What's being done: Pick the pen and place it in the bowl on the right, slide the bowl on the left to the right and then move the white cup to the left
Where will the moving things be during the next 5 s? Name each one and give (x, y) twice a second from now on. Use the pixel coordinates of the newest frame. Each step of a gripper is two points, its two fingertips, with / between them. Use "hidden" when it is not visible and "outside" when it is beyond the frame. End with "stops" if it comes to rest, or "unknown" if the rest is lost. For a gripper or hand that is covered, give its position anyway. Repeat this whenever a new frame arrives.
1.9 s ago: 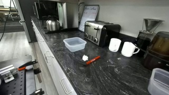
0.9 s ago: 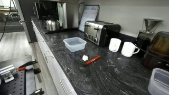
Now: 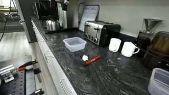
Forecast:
orange pen with black tip: (92, 60) (92, 60) (92, 60) (92, 60) (92, 60) (92, 60) (92, 60) (92, 60) (92, 60) (92, 61) (96, 59)
gripper: (65, 10)/(54, 8) (80, 19)/(68, 16) (94, 32)/(83, 27) (104, 41)/(91, 37) (104, 43)/(91, 38) (100, 52)/(88, 46) (100, 61)/(89, 54) (101, 64)/(90, 58) (99, 63)/(91, 59) (95, 60)/(94, 59) (101, 60)/(99, 59)

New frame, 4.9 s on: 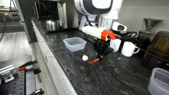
orange pen with black tip: (95, 61) (104, 49) (109, 42) (114, 40) (130, 41) (147, 51) (153, 57) (161, 63) (165, 70) (166, 73) (166, 74)
gripper: (100, 60)/(98, 59) (107, 52)/(105, 51) (117, 41)/(115, 40) (119, 40)/(117, 39) (136, 41)/(134, 40) (159, 54)/(156, 52) (165, 60)/(162, 58) outside outside outside outside

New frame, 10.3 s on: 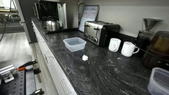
gripper: outside outside outside outside outside/(149, 87) outside/(151, 89) outside/(147, 84) (155, 91)/(121, 81) (132, 88)/(99, 81) (123, 81)/(95, 78) (95, 73)/(72, 75)

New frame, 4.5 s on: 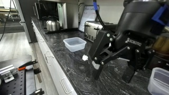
gripper: (125, 82)/(96, 78) (97, 74)/(73, 75) (85, 61)/(65, 63) (83, 55)/(69, 58) (77, 49)/(70, 53) (69, 44)/(68, 48) (61, 41)/(63, 44) (58, 40)/(61, 42) (62, 34)/(67, 36) (68, 31)/(71, 34) (68, 32)/(71, 34)

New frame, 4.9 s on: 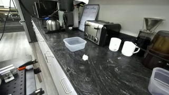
gripper: (68, 32)/(71, 34) (67, 28)/(66, 31) (72, 26)/(68, 32) (77, 28)/(69, 34) (77, 29)/(69, 34) (71, 36)/(61, 40) (71, 38)/(61, 41) (74, 39)/(66, 43) (74, 42)/(65, 46) (71, 47)/(67, 48) (71, 46)/(70, 47)

